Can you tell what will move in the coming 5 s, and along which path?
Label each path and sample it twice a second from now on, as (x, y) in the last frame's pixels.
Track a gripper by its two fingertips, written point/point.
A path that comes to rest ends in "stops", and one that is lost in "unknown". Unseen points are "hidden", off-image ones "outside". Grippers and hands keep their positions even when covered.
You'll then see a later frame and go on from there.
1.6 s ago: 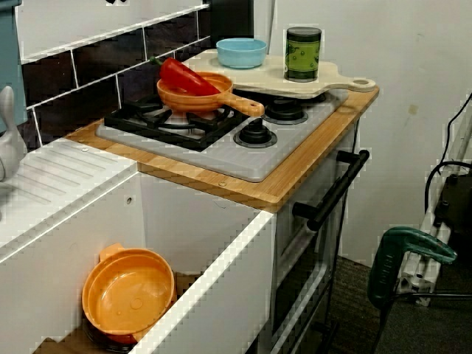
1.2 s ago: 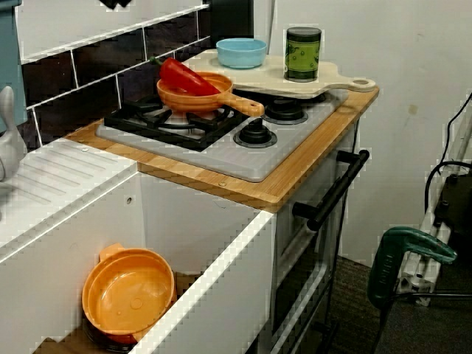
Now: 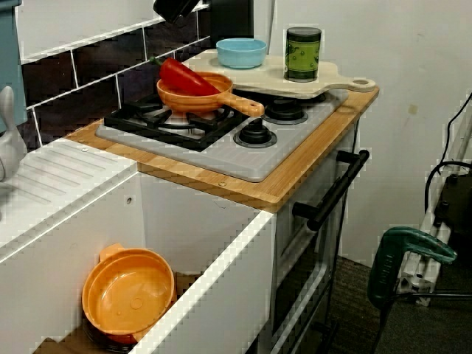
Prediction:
black robot gripper: (168, 21)/(183, 15) (174, 39)/(187, 33) (176, 55)/(189, 49) (172, 69)/(186, 62) (173, 77)/(188, 69) (175, 82)/(189, 73) (173, 81)/(187, 72) (174, 81)/(188, 73) (176, 82)/(190, 73) (178, 89)/(191, 79) (178, 91)/(190, 81)

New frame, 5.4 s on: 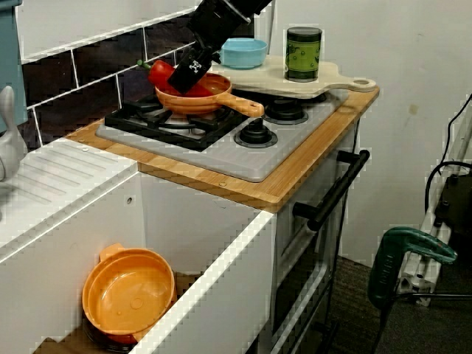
red chili pepper: (177, 81) (173, 77) (170, 51) (179, 32) (198, 18) (216, 4) (230, 6) (242, 11) (247, 16) (240, 19) (233, 21)
black robot gripper: (178, 92)/(189, 82) (174, 87)/(183, 77) (168, 61)/(178, 52) outside outside outside outside outside (248, 23)/(257, 16) (240, 26)/(249, 19) (232, 28)/(241, 21)

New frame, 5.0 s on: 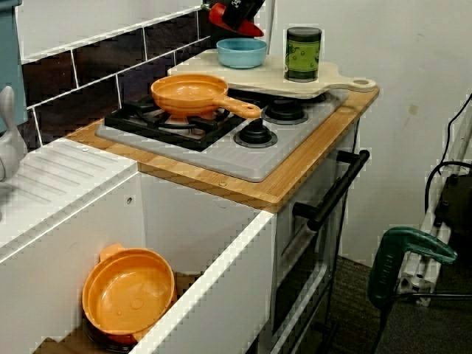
red chili pepper: (233, 21) (238, 22) (243, 23) (245, 28) (245, 36) (245, 40) stops
black robot gripper: (232, 28)/(241, 21) (236, 29)/(246, 23) (241, 30)/(251, 24) (244, 32)/(255, 26) (245, 33)/(259, 28) (238, 31)/(254, 27) (224, 26)/(241, 23) (208, 20)/(226, 19) (181, 10)/(201, 8) (186, 18)/(209, 18) (191, 26)/(217, 27)

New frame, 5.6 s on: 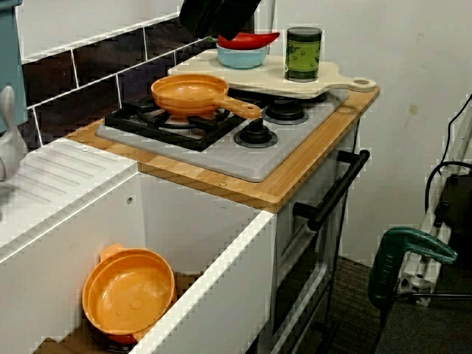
black robot gripper: (198, 36)/(227, 38) (207, 51)/(238, 50) (217, 65)/(249, 61) (225, 79)/(257, 74) (232, 93)/(264, 88) (228, 100)/(258, 94) (224, 103)/(254, 97) (221, 107)/(251, 100) (218, 110)/(248, 102) (216, 112)/(245, 102) (214, 110)/(239, 100)

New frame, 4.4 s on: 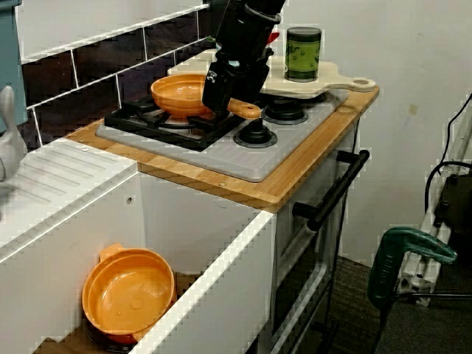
orange frying pan: (199, 97) (195, 95) (190, 93) (185, 90) (180, 77) (174, 60) (169, 44) hidden hidden hidden hidden
black robot gripper: (217, 112)/(246, 103) (214, 110)/(241, 100) (212, 108)/(235, 98) (209, 107)/(229, 96) (205, 93)/(224, 83) (200, 76)/(220, 66) (195, 60)/(215, 49) outside outside outside outside

